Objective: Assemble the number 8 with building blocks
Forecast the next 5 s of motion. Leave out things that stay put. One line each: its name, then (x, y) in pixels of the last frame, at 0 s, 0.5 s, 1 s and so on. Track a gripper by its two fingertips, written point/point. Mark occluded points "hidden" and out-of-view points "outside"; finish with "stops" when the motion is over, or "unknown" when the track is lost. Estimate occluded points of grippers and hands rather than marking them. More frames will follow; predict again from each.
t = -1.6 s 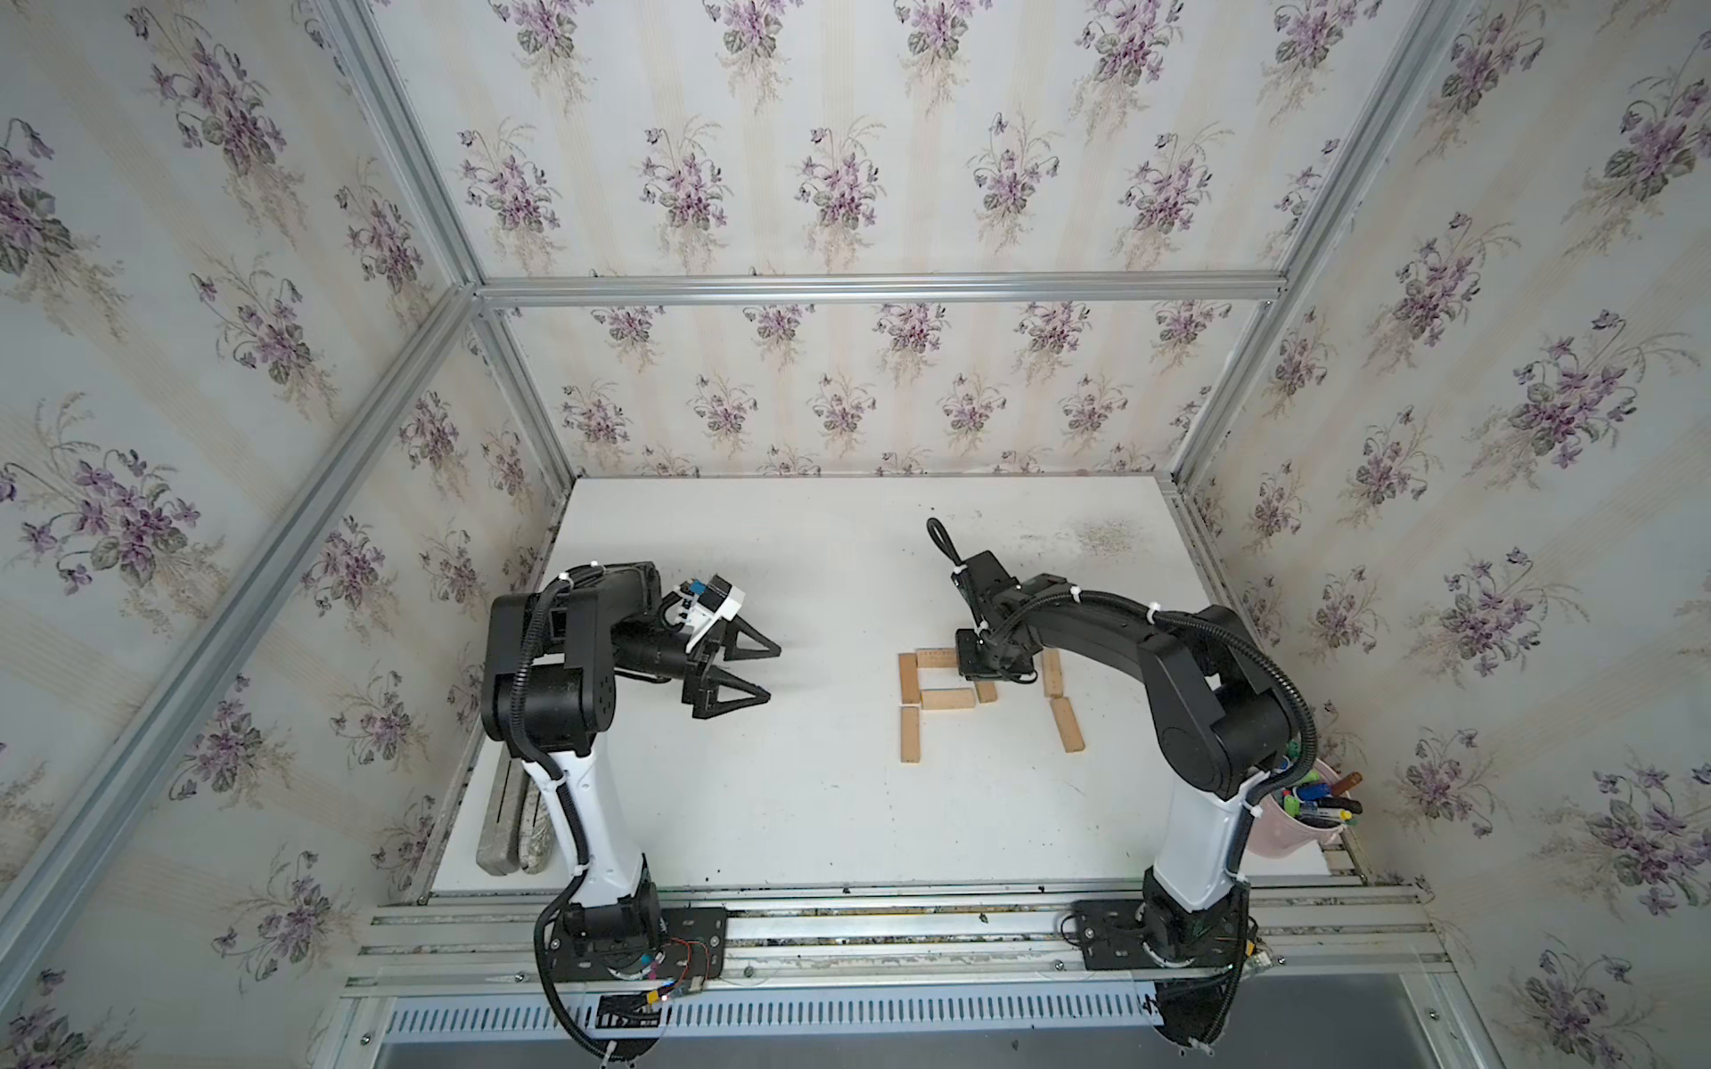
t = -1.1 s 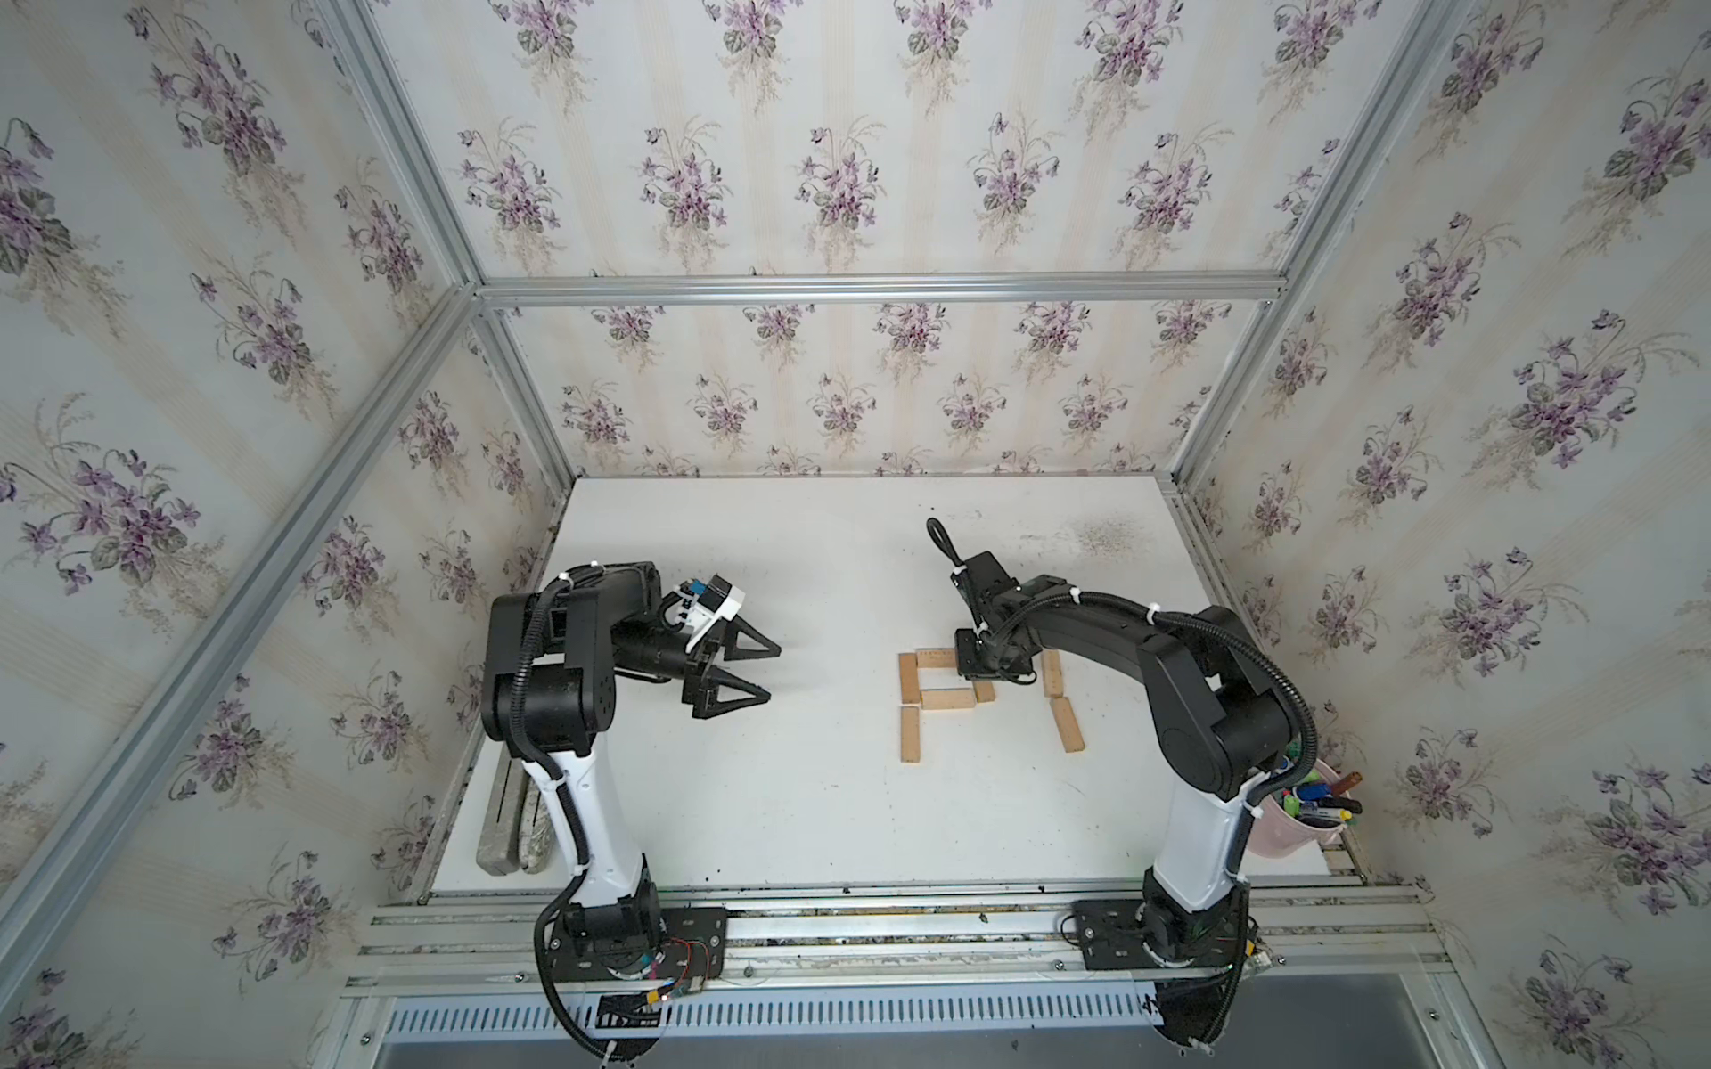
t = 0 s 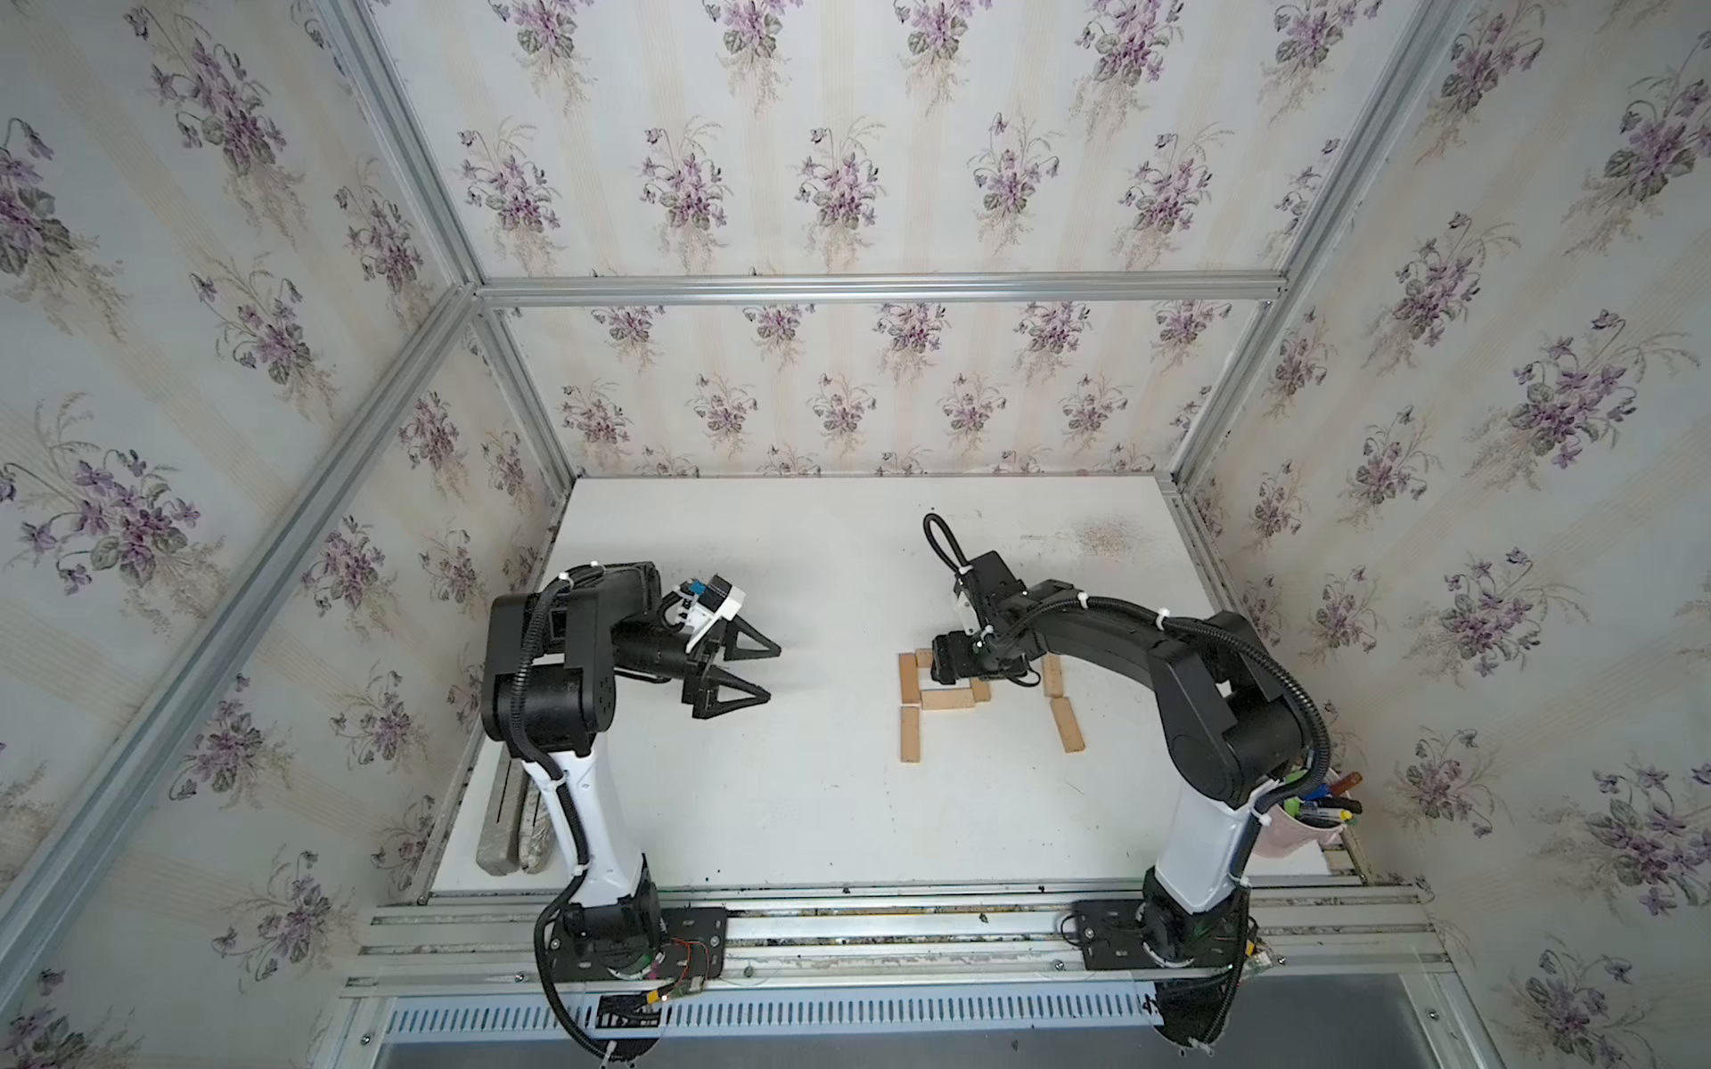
wooden block: (1051, 671) (1051, 671) (1051, 671) (1054, 671) (1065, 643) (1049, 641) (985, 739) (951, 753) stops
right gripper: (941, 679)/(1000, 676) (996, 670)/(1052, 669) (1039, 664)/(1092, 665) (1040, 669)/(1083, 671) (1053, 647)/(1082, 646) (1044, 655)/(1066, 644) (995, 763)/(996, 732) (964, 777)/(964, 745) (958, 780)/(958, 748) stops

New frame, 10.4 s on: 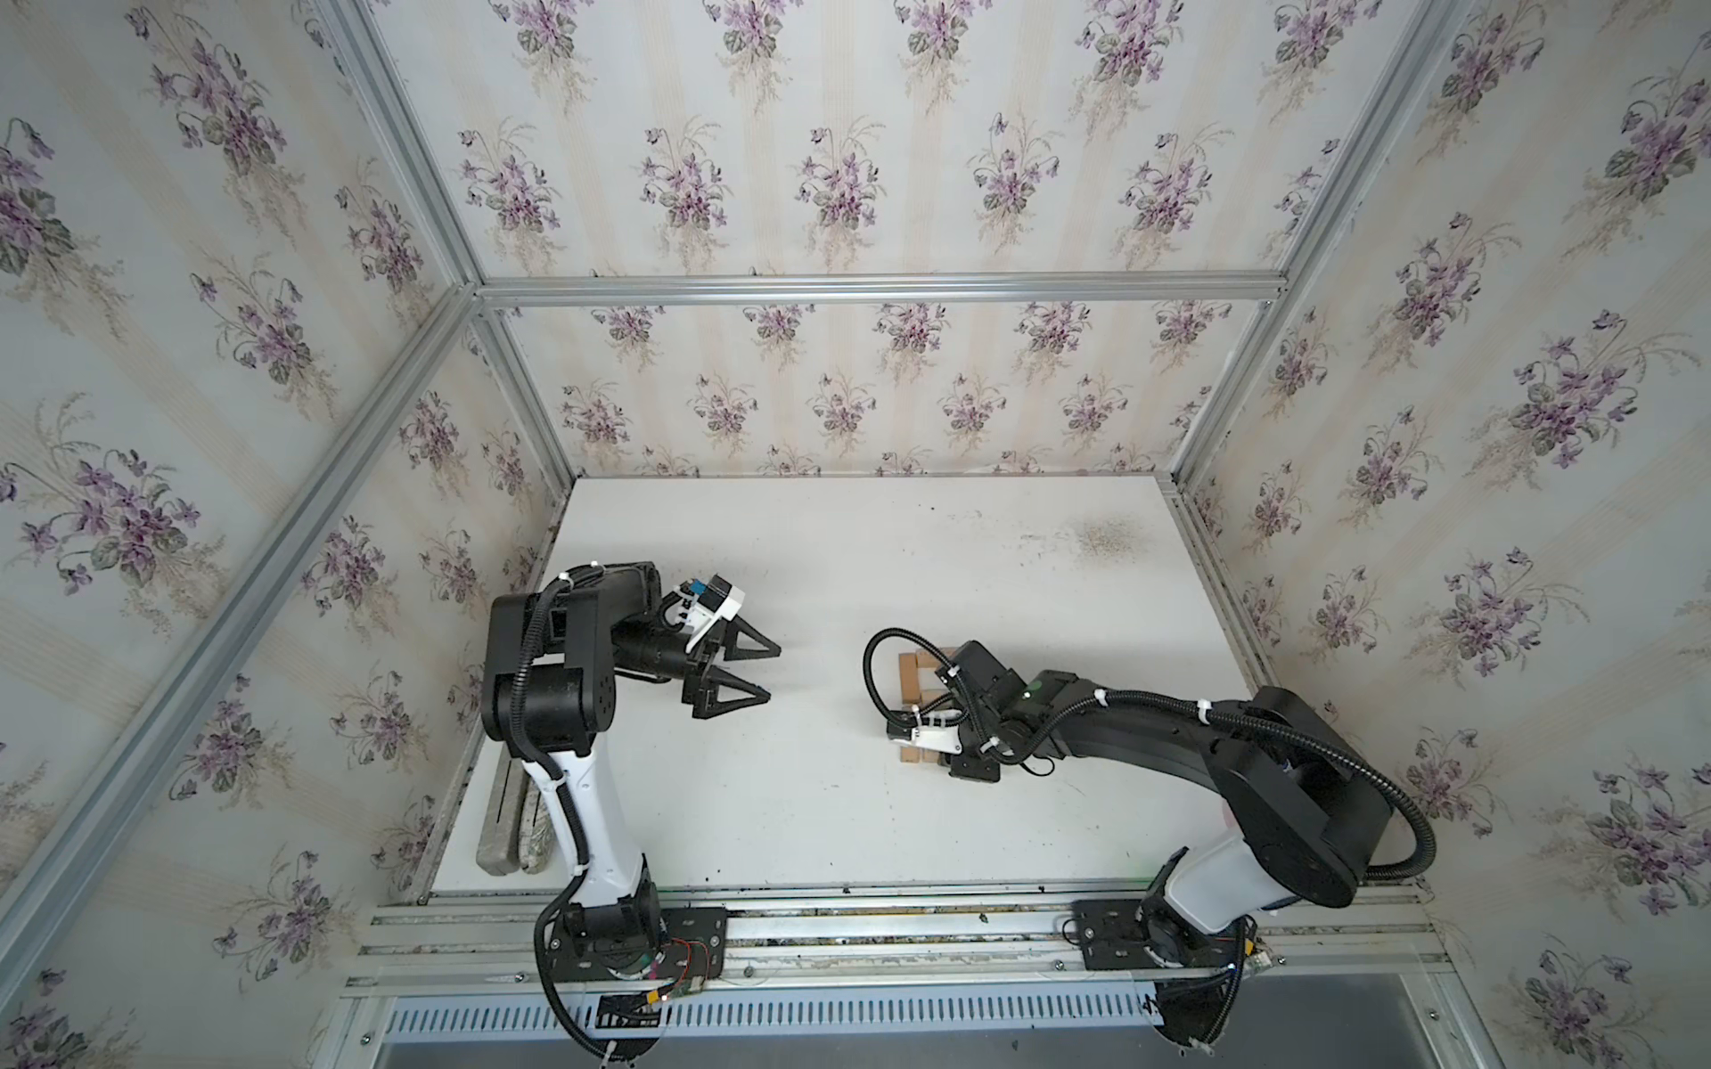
wooden block: hidden hidden (1067, 724) (1067, 724) (1067, 724) (1066, 724) (1064, 724) (1060, 726) (1046, 740) (1013, 740) (1000, 740)
right gripper: (952, 772)/(952, 740) (948, 774)/(948, 734) (949, 719)/(966, 673) (1015, 727)/(1065, 719) (1040, 720)/(1093, 722) (1038, 711)/(1087, 711) (1045, 714)/(1077, 712) (1043, 719)/(1075, 718) (1030, 734)/(1062, 732) (996, 732)/(1028, 732) (982, 730)/(1014, 730)

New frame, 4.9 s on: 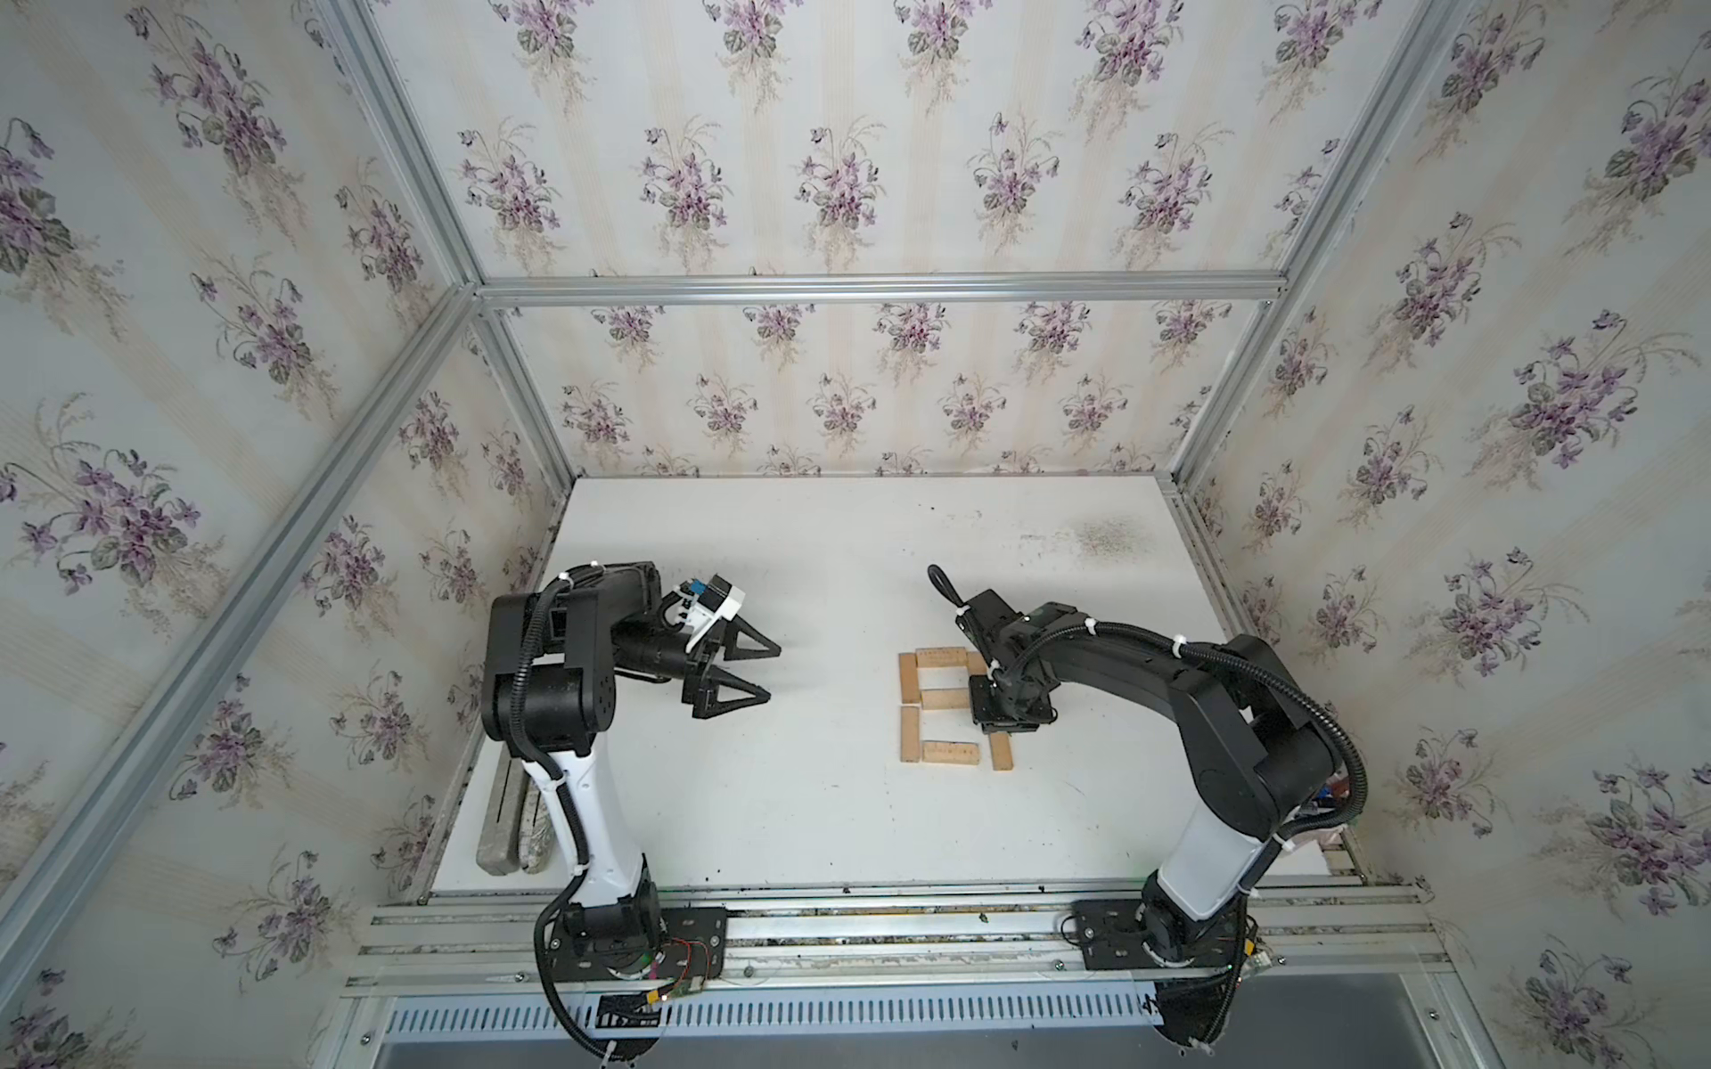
right gripper: (981, 730)/(1013, 730) (984, 732)/(1016, 732) (981, 732)/(1013, 730) (976, 724)/(1008, 724) (974, 723)/(1006, 723) (969, 723)/(1008, 723) (958, 727)/(1013, 724) (1032, 711)/(1052, 681) (1074, 676)/(1067, 624) stops

